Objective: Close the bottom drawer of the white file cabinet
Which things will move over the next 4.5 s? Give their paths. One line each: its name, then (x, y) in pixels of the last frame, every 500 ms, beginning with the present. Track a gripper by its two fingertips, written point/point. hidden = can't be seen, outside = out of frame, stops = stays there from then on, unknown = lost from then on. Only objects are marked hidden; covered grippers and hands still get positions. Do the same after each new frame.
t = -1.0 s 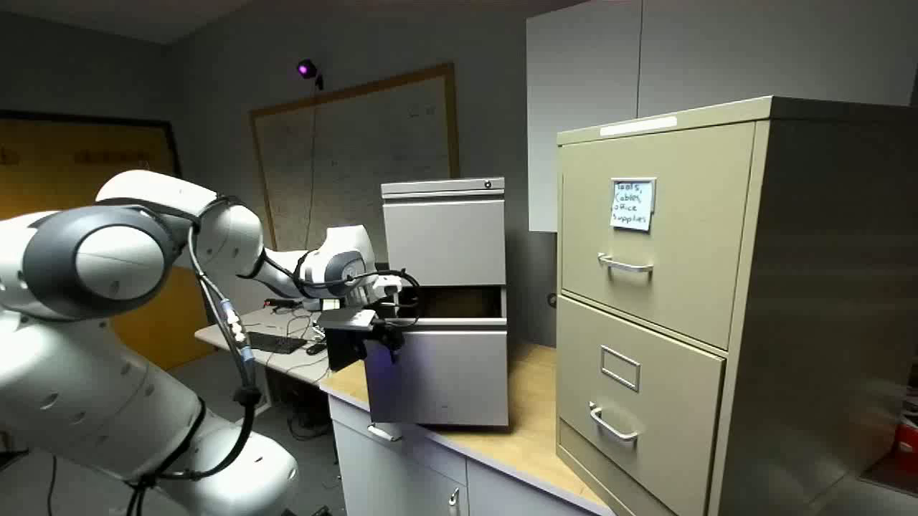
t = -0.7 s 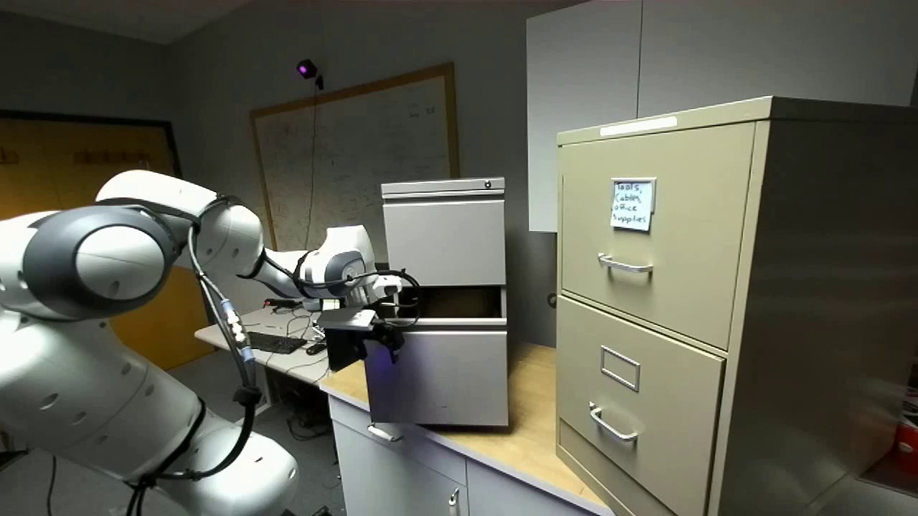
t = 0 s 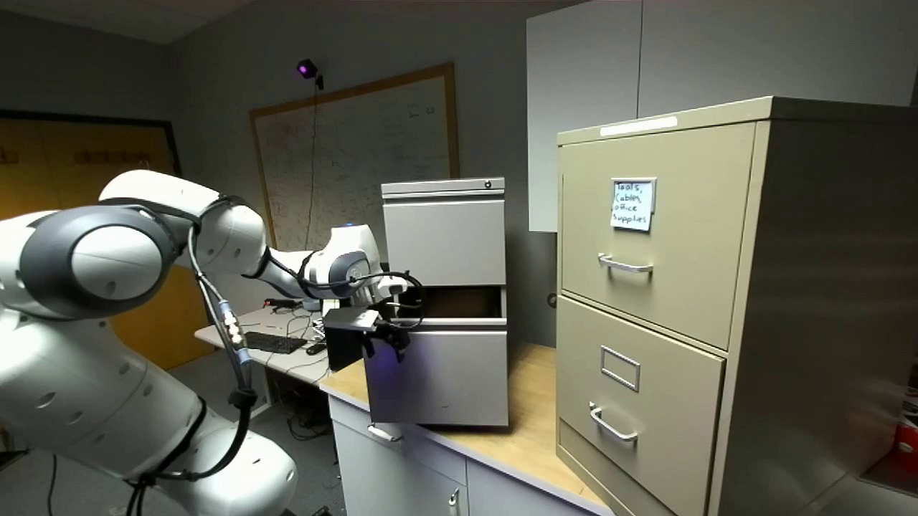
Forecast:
white file cabinet drawer: (439, 365) (439, 365) (439, 365) (440, 362) (443, 355) (445, 347) (448, 339) (451, 333) stops
gripper: (403, 361)/(375, 358) (407, 360)/(394, 357) (412, 354)/(411, 354) (411, 346)/(410, 346) (414, 319)/(414, 319) (419, 311)/(419, 311) (423, 304)/(423, 303) (426, 298)/(426, 298) (428, 297)/(427, 297) unknown

